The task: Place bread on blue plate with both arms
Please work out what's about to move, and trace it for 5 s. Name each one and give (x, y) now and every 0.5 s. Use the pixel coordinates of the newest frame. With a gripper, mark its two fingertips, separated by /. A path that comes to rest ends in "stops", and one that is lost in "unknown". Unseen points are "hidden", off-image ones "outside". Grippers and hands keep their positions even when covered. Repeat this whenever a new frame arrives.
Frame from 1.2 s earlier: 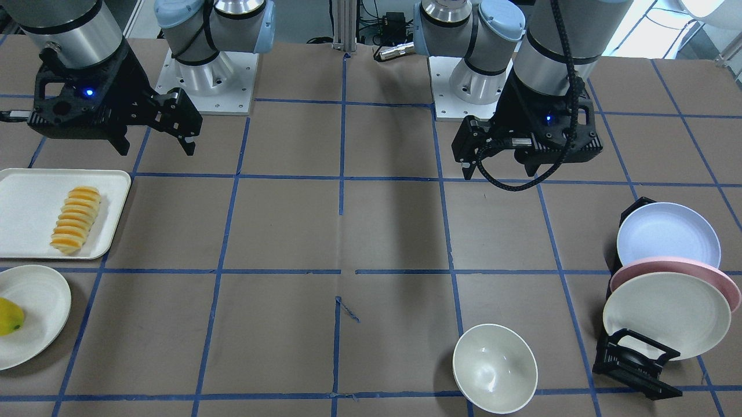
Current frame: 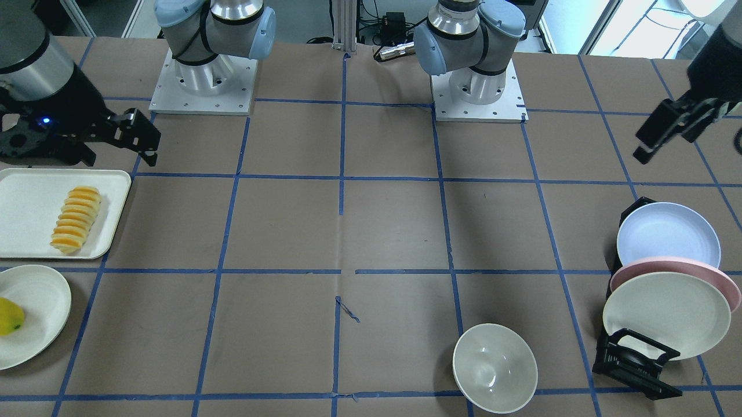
sliced yellow bread loaf: (75, 219) (75, 219) (75, 219) (75, 219) (63, 219) (50, 219) (43, 219) (63, 219) (91, 225) (122, 233) (153, 240)
blue plate: (668, 237) (668, 237) (668, 237) (668, 237) (675, 234) (682, 229) (690, 215) (704, 149) (616, 173) (499, 223) (406, 260)
robot's left gripper: (684, 140)/(640, 160) outside/(733, 155) outside/(731, 196) (720, 195)/(705, 221) (706, 204)/(693, 227) (699, 212)/(697, 215) (718, 190)/(718, 190) outside (693, 130)/(693, 130) (555, 200)/(555, 200) (429, 239)/(429, 239)
robot's right gripper: (154, 163)/(98, 162) (102, 197)/(54, 196) (83, 211)/(39, 211) (93, 215)/(52, 216) (84, 222)/(61, 222) (63, 220)/(55, 221) (44, 220)/(39, 221) (60, 218)/(54, 218) (116, 229)/(110, 229) (130, 236)/(124, 236) (158, 239)/(152, 239)

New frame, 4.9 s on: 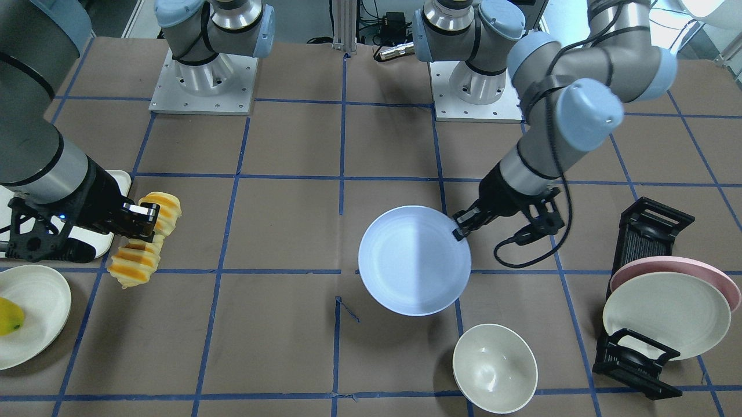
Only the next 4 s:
sliced yellow bread loaf: (145, 239) (175, 244) (205, 249) (263, 255) (329, 262) (341, 268) stops
blue plate: (414, 259) (384, 262) (354, 264) (349, 264) stops
robot's left gripper: (458, 235)/(458, 235) (393, 243)/(393, 243) (399, 245)/(384, 251) (465, 221)/(421, 234) (541, 145)/(488, 154) (549, 133)/(494, 140) (550, 132)/(495, 139) (550, 132)/(496, 140) (548, 153)/(493, 159)
robot's right gripper: (151, 238)/(145, 238) (169, 240)/(163, 240) (206, 245)/(200, 246) (272, 253)/(267, 253) (337, 254)/(332, 254) (351, 269)/(335, 268) (330, 254)/(283, 251) (210, 183)/(153, 179) (185, 162)/(126, 159)

